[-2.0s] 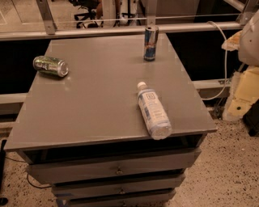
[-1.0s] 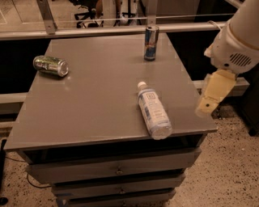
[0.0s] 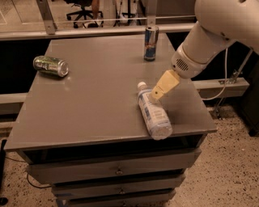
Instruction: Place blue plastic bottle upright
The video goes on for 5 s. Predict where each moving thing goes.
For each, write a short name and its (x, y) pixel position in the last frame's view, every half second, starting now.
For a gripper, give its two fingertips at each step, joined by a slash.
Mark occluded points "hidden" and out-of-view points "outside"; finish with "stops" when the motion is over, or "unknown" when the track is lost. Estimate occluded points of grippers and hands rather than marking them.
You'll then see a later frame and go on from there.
clear plastic bottle with blue and white label: (155, 112) (155, 112) (155, 113) (154, 112) (154, 108) (149, 100) (137, 84) (136, 64) (137, 53) (140, 51) (143, 49)
robot gripper with yellow fingers: (152, 99)/(184, 74) (145, 101)/(181, 80) (137, 102)/(177, 87) (132, 102)/(171, 90) (134, 99)/(159, 90) (131, 91)/(146, 83) (118, 74)/(133, 65) (117, 54)/(130, 42) (120, 42)/(131, 27) (123, 41)/(134, 24) (127, 41)/(137, 22)

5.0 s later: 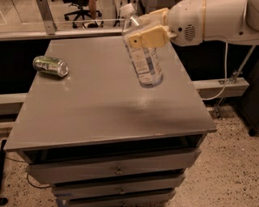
clear plastic bottle with blue and white label: (143, 49) (137, 45) (131, 41) (131, 48) (131, 56) (132, 61) (135, 69) (136, 70) (136, 70) (137, 70) (138, 69)
robot gripper with yellow fingers: (127, 41)/(137, 22) (124, 42)/(132, 20) (122, 42)/(126, 17) (123, 50)/(130, 25) (125, 57)/(134, 33) (126, 61)/(137, 38) (129, 66)/(139, 45) (130, 69)/(140, 48) (130, 71)/(140, 48) (132, 77)/(143, 44) (137, 93)/(149, 36)

